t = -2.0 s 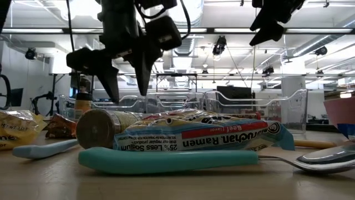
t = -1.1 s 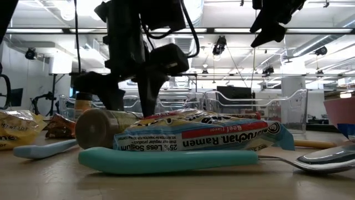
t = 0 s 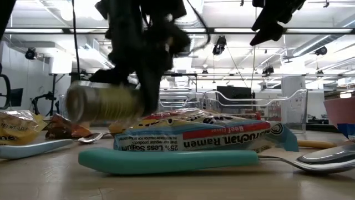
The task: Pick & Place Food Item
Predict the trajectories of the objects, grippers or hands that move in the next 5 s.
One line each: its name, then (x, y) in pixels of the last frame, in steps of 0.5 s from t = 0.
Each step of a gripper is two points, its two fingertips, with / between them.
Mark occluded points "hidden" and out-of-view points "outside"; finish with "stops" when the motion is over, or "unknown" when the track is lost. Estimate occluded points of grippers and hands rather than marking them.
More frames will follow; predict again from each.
spice jar with yellow label and black lid: (104, 103) (151, 13) hidden hidden hidden hidden hidden hidden hidden hidden hidden
robot's left gripper: (136, 116)/(154, 107) (175, 30)/(183, 5) outside outside outside outside outside outside outside outside outside
robot's right gripper: (253, 30)/(251, 44) outside outside outside outside outside outside outside outside outside outside

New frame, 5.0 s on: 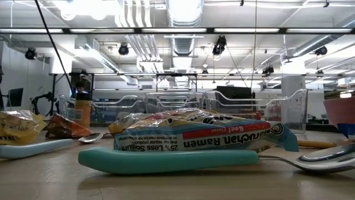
spice jar with yellow label and black lid: hidden hidden hidden hidden hidden hidden hidden hidden hidden (141, 30) (128, 58)
robot's left gripper: outside outside outside outside outside outside outside outside outside (144, 17)/(147, 7) (120, 61)/(126, 57)
robot's right gripper: outside outside outside outside outside outside outside outside outside outside/(192, 2) outside

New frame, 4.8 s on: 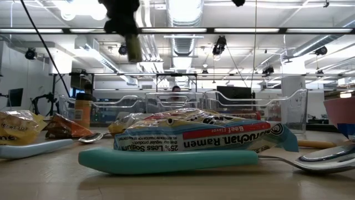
spice jar with yellow label and black lid: (133, 46) (120, 77) (113, 95) (107, 106) (106, 111) (110, 111) stops
robot's left gripper: (130, 43)/(135, 37) (119, 79)/(126, 75) (111, 88)/(119, 87) (109, 98)/(117, 98) (104, 105)/(112, 105) (105, 104)/(114, 103) (112, 106)/(121, 104) (110, 107)/(120, 105) (111, 102)/(125, 99) (113, 78)/(125, 71) (122, 57)/(129, 47)
robot's right gripper: outside outside outside/(228, 5) outside/(223, 6) stops

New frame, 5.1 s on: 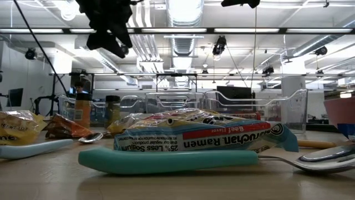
yellow snack bag: (134, 126) (134, 126) (134, 126) (134, 126) (134, 126) (134, 126) (134, 126) (134, 126) (134, 126) (144, 114) (154, 103)
robot's left gripper: (124, 58)/(131, 49) (126, 73)/(131, 68) (121, 53)/(122, 51) (108, 59)/(108, 58) (116, 84)/(121, 79) (110, 115)/(126, 107) (114, 125)/(127, 112) (111, 128)/(124, 116) (112, 130)/(122, 121) (116, 126)/(116, 125) (142, 89)/(142, 88)
robot's right gripper: outside/(222, 5) (227, 12)/(223, 23) (205, 66)/(192, 61) (187, 82)/(174, 71) (195, 22)/(196, 21) outside outside stops

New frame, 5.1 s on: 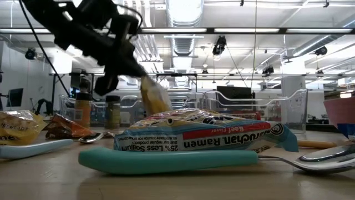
yellow snack bag: (156, 101) (167, 61) (171, 59) (177, 87) (170, 104) (166, 110) (163, 111) (160, 113) (161, 117) stops
robot's left gripper: (148, 75)/(148, 75) (162, 28)/(162, 28) (170, 28)/(170, 28) (176, 64)/(176, 64) (168, 87)/(168, 87) (157, 94)/(157, 94) (156, 94)/(157, 93) (152, 91)/(157, 86) (155, 58)/(160, 48) (165, 48)/(168, 39) (157, 60)/(159, 54)
robot's right gripper: outside outside outside outside outside outside outside outside outside outside/(251, 16) (302, 9)/(288, 32)

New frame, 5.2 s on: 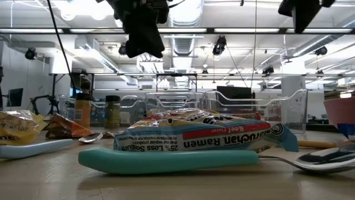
blue snack packet: (349, 132) (349, 132) (349, 132) (351, 134) (351, 135) (350, 136) (350, 136) (352, 138) (351, 114) (339, 133) (339, 133)
robot's left gripper: (161, 56)/(163, 49) (169, 47)/(171, 39) (169, 47)/(171, 39) (169, 47)/(171, 39) (168, 46)/(170, 38) (168, 45)/(170, 37) (167, 46)/(169, 38) (165, 47)/(166, 39) (162, 32)/(163, 23) stops
robot's right gripper: (328, 7)/(300, 34) outside/(324, 76) outside/(328, 99) outside/(349, 123) outside/(342, 121) outside/(334, 119) outside/(334, 138) outside outside (317, 47)/(316, 47) (316, 65)/(316, 66)

